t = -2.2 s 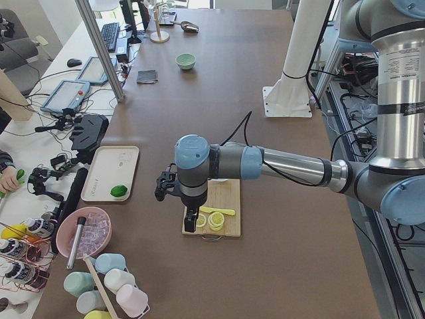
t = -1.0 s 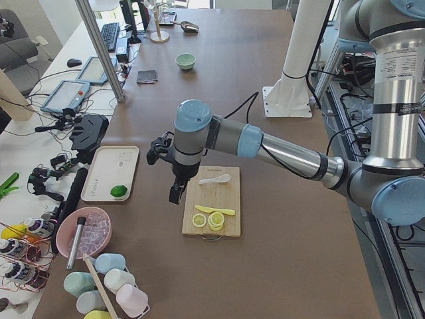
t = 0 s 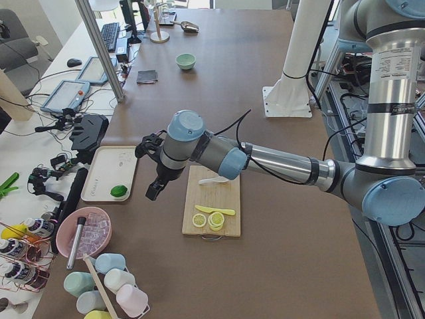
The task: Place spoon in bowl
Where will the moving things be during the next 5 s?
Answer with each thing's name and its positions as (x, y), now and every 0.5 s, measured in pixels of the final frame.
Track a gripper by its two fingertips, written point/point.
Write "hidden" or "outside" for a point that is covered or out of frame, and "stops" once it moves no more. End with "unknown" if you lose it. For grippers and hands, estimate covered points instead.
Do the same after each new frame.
light green bowl: (186, 61) (186, 61) (186, 61) (186, 61) (187, 63) (192, 71) (199, 83) (207, 94) stops
left gripper: (149, 199)/(152, 197) (153, 193)/(156, 191) (155, 191)/(158, 189) (156, 191)/(159, 189) (157, 191)/(159, 189) (158, 189)/(160, 187) (159, 186)/(162, 184) (161, 183)/(164, 181) (176, 185)/(178, 182) (194, 187)/(195, 183) (206, 188)/(207, 183)
right gripper: outside (189, 36)/(191, 35) (190, 43)/(192, 42) (191, 54)/(193, 53) (190, 59)/(192, 57) (194, 66)/(196, 64) (201, 77)/(203, 75) (209, 88)/(211, 86) (205, 67)/(207, 66) (198, 40)/(200, 39) (194, 22)/(196, 21)

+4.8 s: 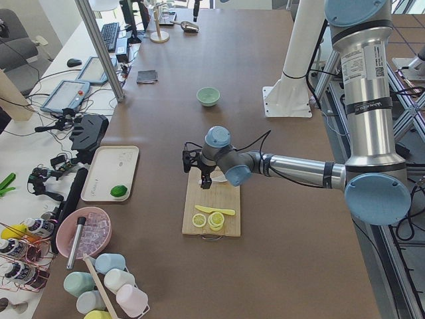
white spoon: (216, 179) (216, 179) (216, 179) (215, 176) (213, 168) (210, 149) (208, 121) (205, 95) (205, 99) stops
left gripper: (205, 189)/(206, 184) (208, 186)/(209, 182) (212, 184)/(212, 180) (212, 179)/(212, 176) (210, 172)/(210, 169) (209, 152)/(209, 149) (208, 122)/(208, 119) (208, 97)/(208, 94) (207, 106)/(207, 102) (194, 142)/(195, 138) (182, 177)/(184, 174)

